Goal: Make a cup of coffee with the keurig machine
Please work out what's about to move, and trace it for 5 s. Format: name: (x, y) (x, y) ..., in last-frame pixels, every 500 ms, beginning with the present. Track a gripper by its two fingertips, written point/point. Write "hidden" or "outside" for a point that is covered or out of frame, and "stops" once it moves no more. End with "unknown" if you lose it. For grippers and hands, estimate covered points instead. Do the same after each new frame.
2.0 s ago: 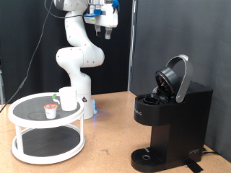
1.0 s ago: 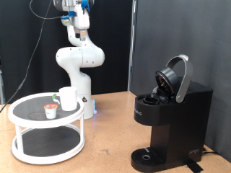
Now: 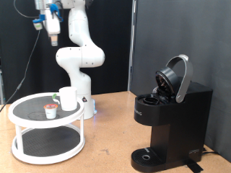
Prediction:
gripper: (52, 42)/(54, 45) (42, 42)/(43, 46) (43, 49)/(44, 52) (46, 68)/(48, 73) (48, 84)/(50, 90) (50, 93)/(51, 99) (49, 98)/(51, 105) (49, 103)/(50, 110) (49, 105)/(51, 112) (50, 107)/(51, 112) (51, 107)/(51, 111)

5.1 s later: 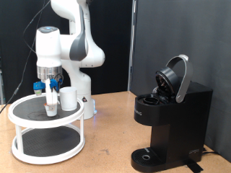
white coffee pod with orange top: (51, 109) (51, 98) (66, 91) (85, 82) (100, 77) (115, 72) (131, 68) (145, 67) (145, 73) (147, 86) (147, 93)
gripper: (51, 105)/(51, 109) (48, 96)/(49, 99) (67, 88)/(68, 90) (81, 81)/(83, 83) (103, 69)/(105, 71) (113, 68)/(115, 71) (128, 65)/(131, 68) (141, 64)/(146, 66) (141, 70)/(146, 74) (144, 82)/(148, 87) (143, 89)/(148, 94)

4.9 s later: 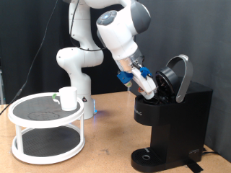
white coffee pod with orange top: (147, 92) (148, 95) (149, 96) (150, 97) (151, 97) (151, 97) (151, 96) (152, 96) (152, 97) (152, 101) (152, 101)
gripper: (143, 88)/(148, 92) (144, 91)/(148, 95) (145, 93)/(149, 98) (145, 92)/(153, 100) (143, 82)/(153, 89) (141, 84)/(150, 92) (143, 85)/(152, 93) (143, 85)/(152, 93) (144, 83)/(154, 91) (146, 83)/(155, 90) (141, 79)/(149, 85)

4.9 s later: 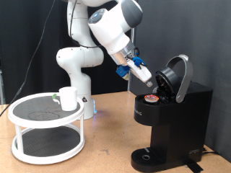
gripper: (142, 79)/(149, 85) (143, 70)/(150, 74) (139, 51)/(145, 52) (146, 41)/(153, 40) (163, 37)/(173, 37) (174, 41)/(184, 40) (180, 43)/(191, 43) (186, 43)/(199, 44) (189, 49)/(202, 50) (191, 51)/(197, 52) (190, 59)/(191, 59)

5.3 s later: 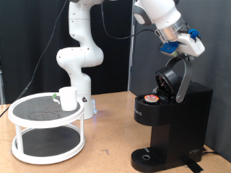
black Keurig lid with silver handle: (174, 78) (172, 78) (167, 80) (163, 82) (161, 85) (160, 89) (158, 93) stops
gripper: (190, 59)/(190, 59) (184, 57)/(184, 57) (173, 57)/(173, 57) (161, 61)/(161, 61) (153, 66)/(153, 66) (147, 71)/(147, 71) (141, 79)/(141, 79) (138, 87)/(138, 87) (137, 88)/(137, 88) (140, 83)/(140, 83) (144, 72)/(144, 72)

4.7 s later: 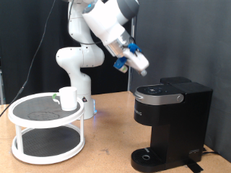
gripper: (143, 75)/(143, 75) (143, 71)/(143, 71) (128, 70)/(128, 70) (120, 68)/(120, 68) (104, 64)/(104, 64) (97, 63)/(97, 63) (82, 64)/(82, 64) (71, 63)/(71, 63) (63, 59)/(63, 59) (53, 61)/(53, 61) (54, 78)/(54, 79)

